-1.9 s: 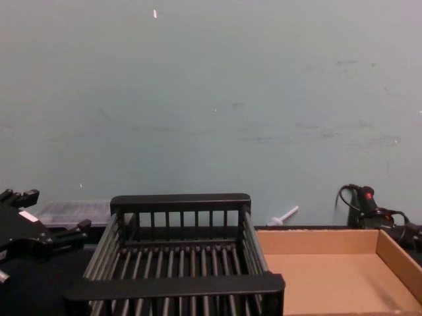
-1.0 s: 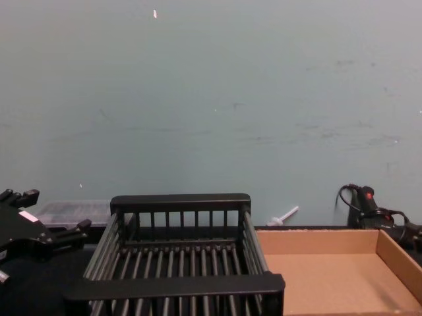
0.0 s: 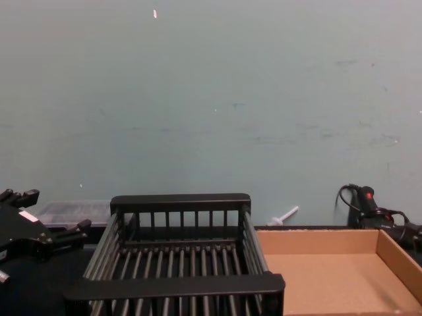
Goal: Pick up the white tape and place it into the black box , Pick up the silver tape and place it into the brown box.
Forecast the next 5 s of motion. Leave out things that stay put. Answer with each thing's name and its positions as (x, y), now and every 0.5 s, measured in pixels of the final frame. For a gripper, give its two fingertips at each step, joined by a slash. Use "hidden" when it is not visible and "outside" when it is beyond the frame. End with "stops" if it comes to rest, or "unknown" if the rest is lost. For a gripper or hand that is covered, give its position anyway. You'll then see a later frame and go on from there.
right gripper: (407, 229)/(421, 207) (401, 229)/(421, 207) (396, 230)/(421, 207) (389, 272)/(421, 244) outside outside outside outside outside outside outside

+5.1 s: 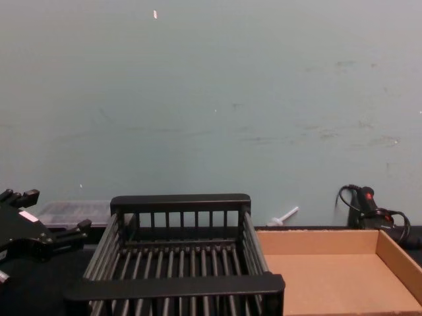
white tape roll: hidden hidden hidden hidden hidden (316, 196) (248, 192) (207, 206) (196, 220) (198, 233) (201, 260)
right gripper: outside outside outside outside outside (334, 176)/(341, 170) (264, 172)/(270, 166) (222, 185)/(228, 180) (211, 197)/(217, 191) (207, 201)/(220, 190) (199, 206)/(228, 185)

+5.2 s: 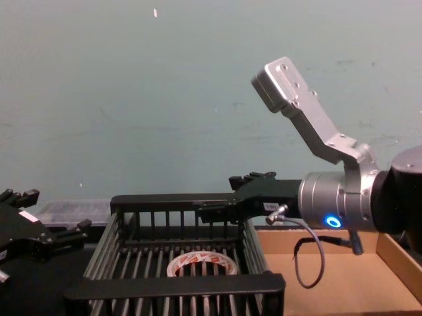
right gripper: (196, 208)/(231, 182) (198, 207)/(237, 180) (220, 202)/(260, 175) (268, 204)/(309, 179) (312, 248)/(354, 218) (318, 299)/(360, 276) outside outside outside outside outside

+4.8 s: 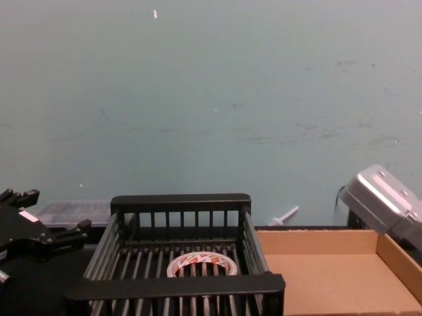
silver tape roll: hidden hidden hidden hidden (344, 302) (363, 248) (346, 249) (329, 249) (325, 262) (326, 276) (326, 276)
right gripper: outside outside outside outside (347, 292)/(358, 281) (366, 234)/(378, 225) (349, 237)/(360, 229) (332, 240)/(342, 234) (323, 241)/(346, 230) (316, 242)/(356, 224) (314, 241)/(356, 223)

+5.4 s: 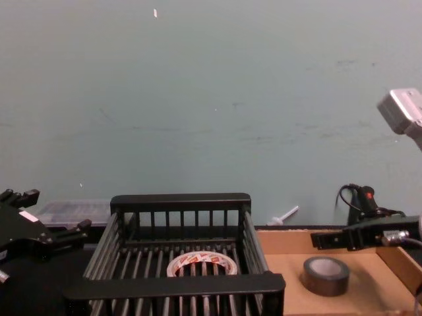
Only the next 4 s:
right gripper: (313, 240)/(356, 222) (330, 211)/(379, 194) (343, 196)/(396, 178) stops

